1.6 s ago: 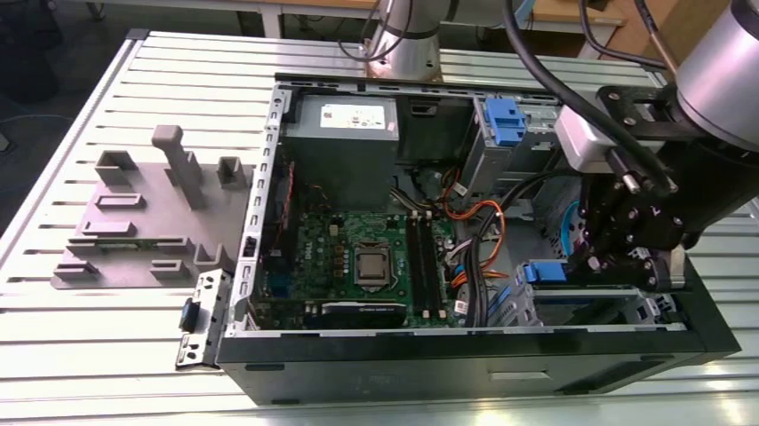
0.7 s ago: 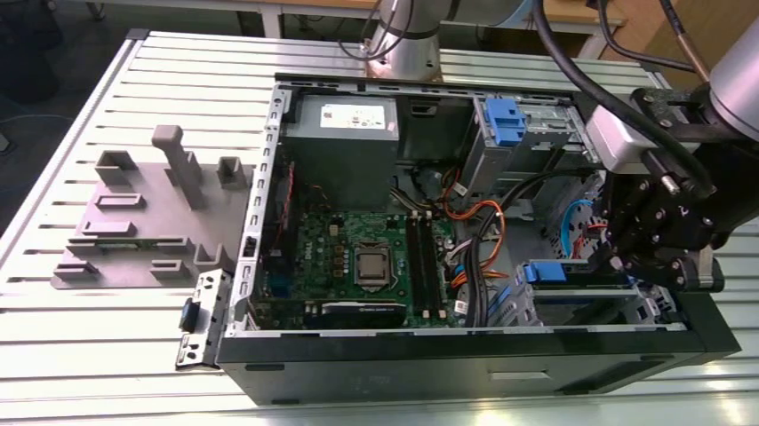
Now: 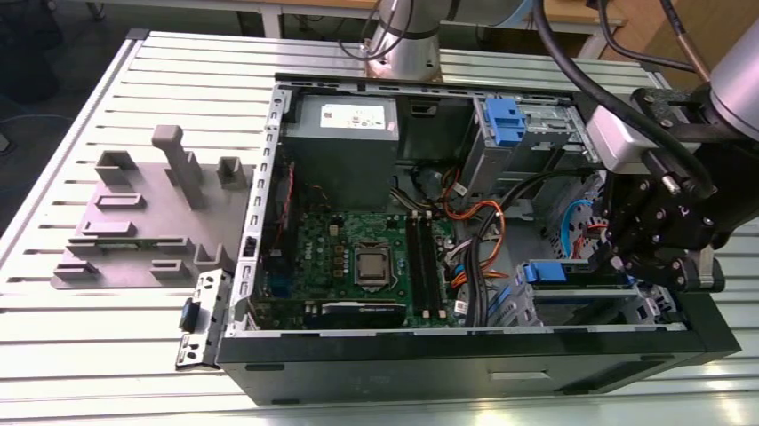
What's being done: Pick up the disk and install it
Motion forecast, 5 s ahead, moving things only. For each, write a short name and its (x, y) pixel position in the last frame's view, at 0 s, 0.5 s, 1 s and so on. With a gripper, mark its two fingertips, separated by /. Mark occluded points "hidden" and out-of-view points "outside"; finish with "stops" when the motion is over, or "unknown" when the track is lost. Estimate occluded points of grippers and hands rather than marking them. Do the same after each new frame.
gripper: (601, 267)/(601, 267) (604, 267)/(604, 268) (614, 267)/(614, 268) (616, 267)/(617, 267) (619, 264)/(620, 265) (626, 258)/(626, 259) (631, 253)/(631, 254) (633, 250)/(633, 250) (636, 244)/(637, 244) (641, 237)/(641, 238) (642, 230)/(642, 231)

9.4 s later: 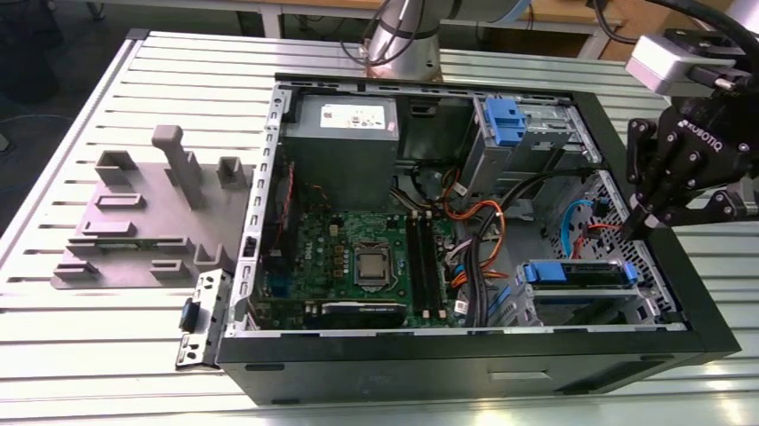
gripper: (633, 236)/(634, 236) (632, 232)/(632, 233) (631, 232)/(631, 232) (631, 231)/(631, 232) (631, 230)/(631, 231) (630, 230)/(631, 230) (628, 227)/(633, 233) (624, 222)/(637, 238) stops

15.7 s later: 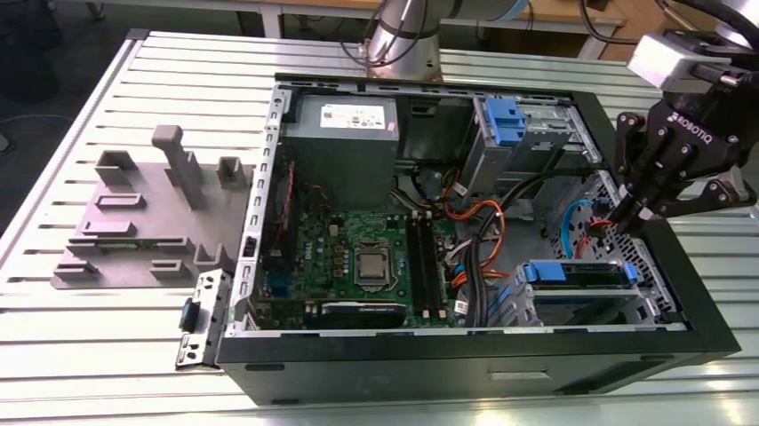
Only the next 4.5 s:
gripper: (622, 224)/(627, 229) (620, 228)/(626, 234) (616, 232)/(621, 238) (615, 237)/(620, 243) (615, 238)/(620, 244) (615, 238)/(620, 244) (615, 238)/(620, 244) (614, 238)/(619, 244) stops

